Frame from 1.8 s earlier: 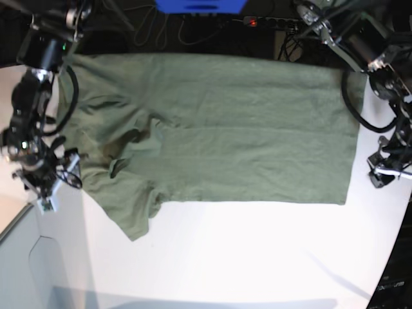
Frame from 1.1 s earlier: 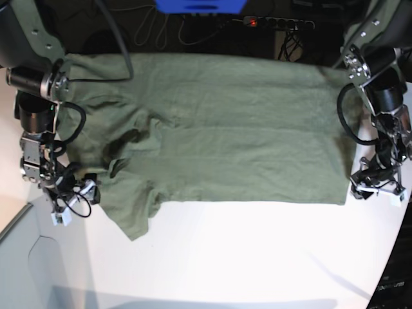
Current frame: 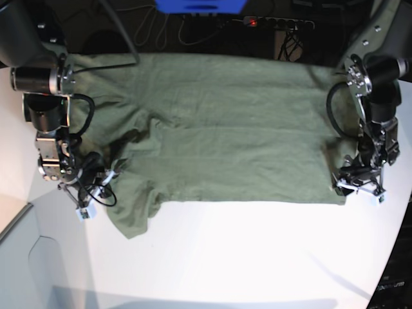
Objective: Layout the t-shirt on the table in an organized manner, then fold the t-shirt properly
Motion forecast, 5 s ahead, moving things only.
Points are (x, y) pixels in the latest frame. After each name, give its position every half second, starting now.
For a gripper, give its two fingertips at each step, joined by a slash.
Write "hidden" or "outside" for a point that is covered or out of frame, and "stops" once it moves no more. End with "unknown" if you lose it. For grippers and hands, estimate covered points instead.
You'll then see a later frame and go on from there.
green t-shirt: (203, 132) (203, 132) (203, 131) (202, 125) (201, 114) (201, 109) stops
robot's left gripper: (354, 180)/(339, 189) (352, 177)/(337, 184) (340, 182)/(339, 182) (340, 173)/(339, 174) (341, 160)/(340, 161) (346, 153)/(344, 154) (357, 148)/(340, 154) (360, 174)/(344, 181) (350, 169)/(333, 175) (338, 172)/(337, 172) (338, 171)/(337, 171)
robot's right gripper: (109, 192)/(108, 192) (109, 191)/(108, 192) (106, 191)/(106, 191) (93, 176)/(92, 177) (83, 147)/(82, 147) (86, 136)/(85, 136) (92, 136)/(77, 140) (86, 161)/(69, 164) (86, 164)/(69, 167) (90, 177)/(74, 178) (102, 176)/(83, 180)

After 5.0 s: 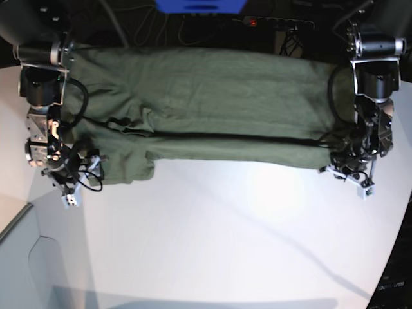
green t-shirt: (201, 108) (200, 113) (198, 125) (198, 128) (201, 120) (203, 110) (203, 103) (200, 101) (199, 100) stops
robot's left gripper: (338, 171)/(337, 171) (338, 172)/(337, 172) (341, 201)/(340, 201) (342, 211)/(341, 211) (345, 192)/(344, 192) (349, 187)/(348, 188) (352, 175)/(351, 175) (351, 168)/(350, 168) (352, 156)/(351, 156) (356, 148)/(355, 148) (356, 144)/(355, 144)
robot's right gripper: (101, 176)/(82, 179) (100, 184)/(99, 184) (91, 221)/(90, 221) (80, 222)/(79, 222) (74, 178)/(73, 178) (70, 140)/(69, 140) (63, 110)/(62, 110) (72, 95)/(71, 95) (68, 96)/(67, 96) (68, 95)/(67, 95) (83, 74)/(82, 75)

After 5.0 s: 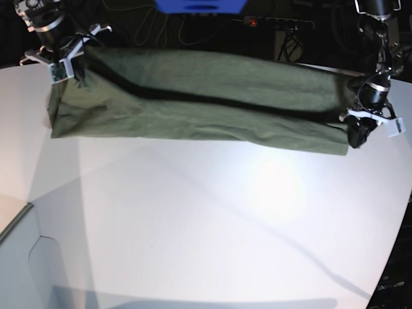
green t-shirt: (196, 98) (197, 96) (197, 96) (200, 102) (200, 110) (200, 111) (200, 111) (203, 115) (206, 119) (196, 123) (179, 123)
robot's left gripper: (356, 144)/(355, 144) (356, 147)/(355, 147) (355, 145)/(354, 145) (354, 139)/(353, 139) (356, 126)/(350, 129) (360, 112)/(345, 117) (360, 106)/(346, 112) (355, 107)/(348, 110) (354, 126)/(352, 127) (306, 161)/(304, 161) (201, 143)/(199, 142)
robot's right gripper: (83, 76)/(82, 76) (84, 62)/(83, 63) (88, 72)/(87, 72) (97, 87)/(96, 87) (96, 105)/(95, 105) (96, 105)/(95, 105) (96, 105)/(95, 105) (97, 105)/(96, 105) (96, 109)/(95, 109) stops

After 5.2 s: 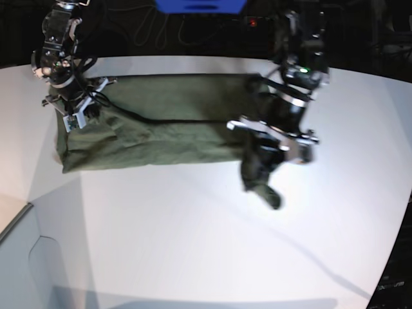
green t-shirt: (171, 124) (195, 121) (196, 120) (176, 120) (166, 121) (160, 121) stops
robot's left gripper: (254, 172)/(252, 172) (356, 151)/(354, 152) (331, 144)/(330, 144) (248, 143)/(246, 142) (189, 138)/(187, 138) (181, 139)/(178, 138) (178, 137)/(176, 137) (167, 144)/(145, 137) (216, 137)/(215, 137) (168, 116)/(168, 116) (138, 114)/(138, 114)

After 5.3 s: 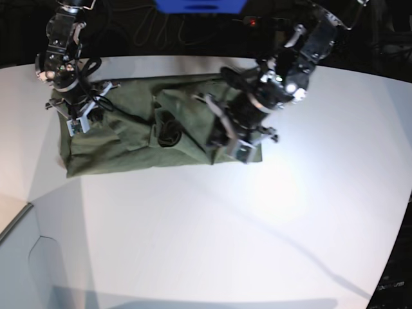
green t-shirt: (160, 122) (160, 122) (160, 122) (160, 122) (154, 112) (152, 107) (152, 107) (153, 112) (160, 126) stops
robot's left gripper: (210, 141)/(210, 141) (202, 155)/(201, 155) (175, 168)/(175, 168) (211, 143)/(211, 143) (151, 106)/(151, 106) (161, 103)/(161, 103) (217, 106)/(217, 106) (244, 112)/(244, 112) (263, 150)/(263, 150) (266, 156)/(266, 156) (256, 170)/(256, 170)
robot's right gripper: (101, 113)/(100, 113) (101, 113)/(100, 113) (101, 113)/(100, 113) (101, 115)/(100, 115) (101, 115)/(100, 115) (101, 115)/(100, 115) (101, 117)/(100, 117) (101, 118)/(100, 118) (101, 115)/(100, 115) (99, 111)/(83, 115) (90, 121)/(68, 123)

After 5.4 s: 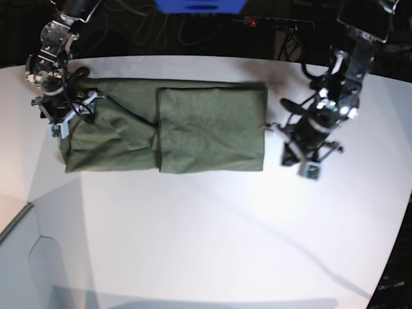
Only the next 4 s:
green t-shirt: (164, 126) (164, 126) (163, 127) (162, 128) (161, 128) (179, 131) (199, 131) (211, 128) (211, 129)
robot's left gripper: (284, 162)/(284, 162) (304, 140)/(304, 140) (307, 130)/(307, 130) (308, 123)/(308, 123) (307, 116)/(307, 116) (301, 125)/(301, 125) (296, 131)/(296, 131) (297, 131)/(297, 131) (307, 123)/(307, 123)
robot's right gripper: (92, 120)/(71, 120) (81, 127)/(60, 126) (88, 125)/(68, 124) (80, 125)/(78, 125) (77, 142)/(75, 142) (128, 152)/(125, 153) (210, 148)/(208, 150) (248, 135)/(247, 137) (253, 132)/(246, 141)

